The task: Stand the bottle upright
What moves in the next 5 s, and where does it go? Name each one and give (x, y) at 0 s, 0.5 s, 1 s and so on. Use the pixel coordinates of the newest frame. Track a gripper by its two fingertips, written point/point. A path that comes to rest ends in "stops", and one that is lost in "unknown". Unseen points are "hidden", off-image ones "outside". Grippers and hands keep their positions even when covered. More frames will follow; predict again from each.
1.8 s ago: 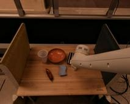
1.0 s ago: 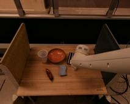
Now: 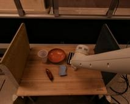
robot's right gripper: (72, 62)/(87, 63) (72, 62)/(87, 63) (72, 62)/(88, 63) (73, 62)/(88, 62) (72, 60)/(87, 62) (75, 50)/(87, 55) (81, 46)/(91, 51) (80, 49)/(92, 55) (79, 52)/(90, 58) (80, 52)/(89, 60) (79, 54)/(88, 62)

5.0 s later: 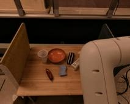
white bottle: (78, 63) (78, 63) (78, 63) (78, 63) (77, 62) (77, 61) (77, 60) (78, 59) (78, 59) (77, 58) (76, 58)
robot's right gripper: (79, 54)/(88, 62) (79, 55)/(88, 62) (80, 56)/(89, 63) (81, 57)/(86, 62) (83, 58)/(84, 58) (83, 55)/(84, 55) (82, 52)/(83, 52) (83, 51)/(84, 51) (83, 51)/(83, 51) (81, 49)/(82, 49) (80, 48)/(80, 48)

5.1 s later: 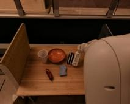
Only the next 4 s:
white bottle: (76, 58) (76, 58) (77, 58) (79, 57) (80, 55) (78, 55) (78, 55) stops
robot's right gripper: (79, 48)/(80, 48) (79, 48)/(80, 48) (79, 48)/(80, 48) (82, 47)/(82, 47) (81, 45)/(82, 45) (80, 45)/(80, 45) (79, 46)/(81, 45) (74, 48)/(83, 47) (73, 49)/(84, 48)

